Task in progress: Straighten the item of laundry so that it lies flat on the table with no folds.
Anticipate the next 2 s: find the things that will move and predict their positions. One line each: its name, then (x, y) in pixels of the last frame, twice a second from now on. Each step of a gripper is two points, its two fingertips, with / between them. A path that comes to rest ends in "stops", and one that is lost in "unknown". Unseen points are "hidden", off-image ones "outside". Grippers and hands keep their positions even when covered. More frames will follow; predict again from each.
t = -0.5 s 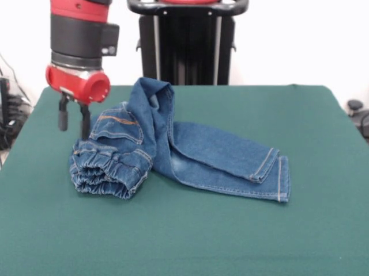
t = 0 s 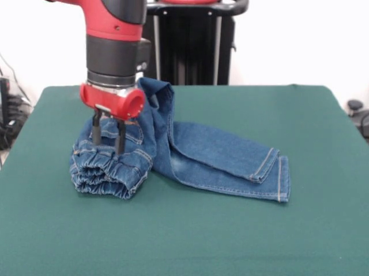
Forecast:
gripper: (116, 154)/(100, 146) (115, 163)/(99, 155) (102, 166)/(90, 160) (95, 166)/(95, 166) (101, 157)/(101, 157)

